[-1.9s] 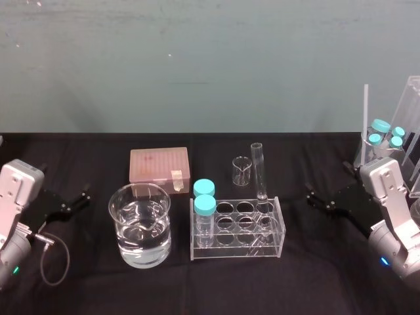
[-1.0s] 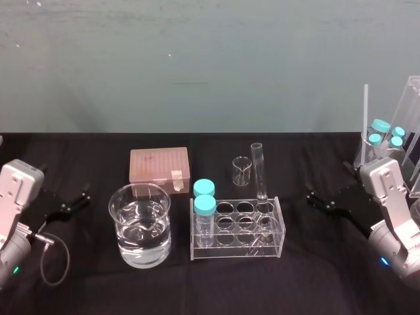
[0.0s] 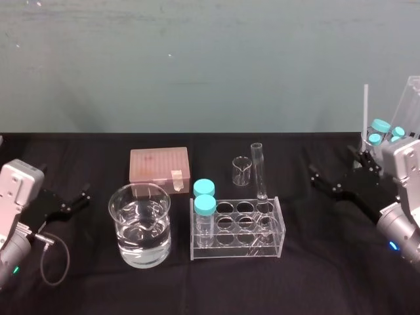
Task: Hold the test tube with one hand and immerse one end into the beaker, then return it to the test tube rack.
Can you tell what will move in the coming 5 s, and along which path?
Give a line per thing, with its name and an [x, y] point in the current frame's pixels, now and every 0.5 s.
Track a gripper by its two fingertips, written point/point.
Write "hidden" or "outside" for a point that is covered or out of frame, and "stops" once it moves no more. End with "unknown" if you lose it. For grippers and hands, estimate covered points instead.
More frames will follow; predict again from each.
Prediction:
robot's right gripper: [309, 164]/[345, 147] [298, 156]/[333, 136] [268, 165]/[299, 140] [252, 168]/[281, 144] [250, 164]/[278, 142] [242, 164]/[270, 143] [238, 165]/[266, 144] [233, 166]/[261, 145] stops

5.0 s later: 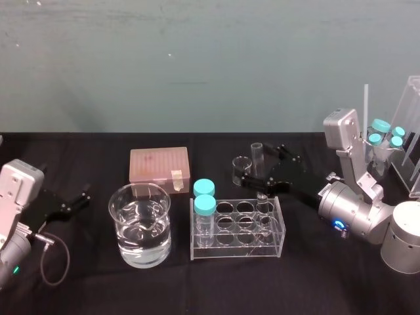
glass test tube: [261, 188] [261, 188] [265, 186] [265, 186] [266, 183] [268, 177] [272, 167] [277, 158] [281, 152] [283, 148] [285, 145]
robot's right gripper: [234, 166]/[261, 146] [237, 163]/[257, 148] [244, 159]/[252, 153] [245, 159]/[252, 153] [245, 157]/[252, 152] [247, 149]/[254, 144] [253, 136]/[260, 131] [259, 128]/[266, 123] [265, 118]/[273, 113] [267, 114]/[275, 110] [268, 114]/[275, 109]

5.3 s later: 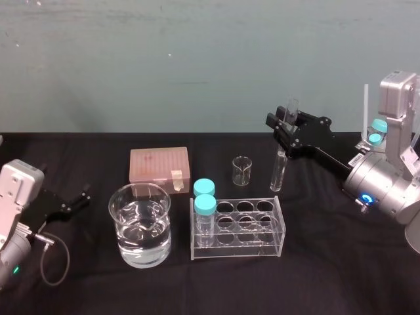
glass test tube: [284, 145] [283, 146] [282, 146] [268, 138] [254, 131] [239, 127] [223, 125] [207, 122] [191, 124] [175, 127] [161, 137]
robot's right gripper: [267, 114]/[274, 110] [266, 115]/[273, 110] [264, 115]/[271, 110] [254, 108]/[261, 103] [234, 99]/[241, 93] [216, 95]/[223, 89] [199, 96]/[206, 89] [182, 96]/[188, 88] [164, 98]/[169, 90] [148, 102]/[152, 93] [130, 113]/[134, 103]

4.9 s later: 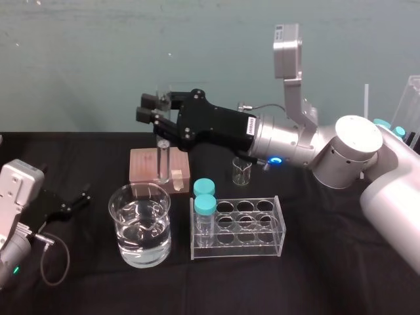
glass test tube: [163, 135] [152, 144] [141, 154] [142, 169] [144, 177] [144, 179] [142, 179] [141, 180] [141, 180] [142, 182] [142, 184]
robot's right gripper: [134, 111]/[137, 101] [119, 120]/[123, 110] [109, 132]/[113, 123] [112, 147]/[116, 138] [114, 158]/[117, 149] [114, 158]/[118, 149] [113, 157]/[116, 148] [112, 159]/[115, 150] [112, 161]/[115, 152] [113, 164]/[116, 155] [114, 165]/[117, 157]

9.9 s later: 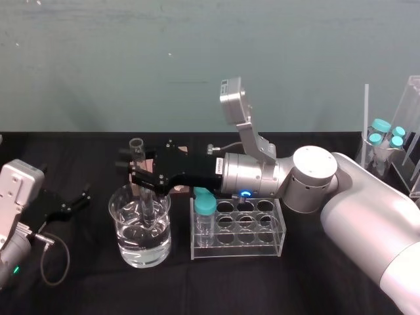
glass test tube: [143, 183] [146, 174] [154, 154] [169, 139] [192, 129] [223, 123] [252, 129] [260, 141] [262, 146] [266, 151] [270, 155]
robot's right gripper: [114, 164]/[117, 155] [117, 151]/[120, 142] [126, 132]/[130, 122] [141, 113]/[145, 104] [166, 103]/[171, 94] [204, 93]/[210, 86] [233, 98]/[239, 92] [243, 113]/[249, 107] [243, 119]/[250, 113] [247, 122]/[254, 116] [251, 127]/[258, 122]

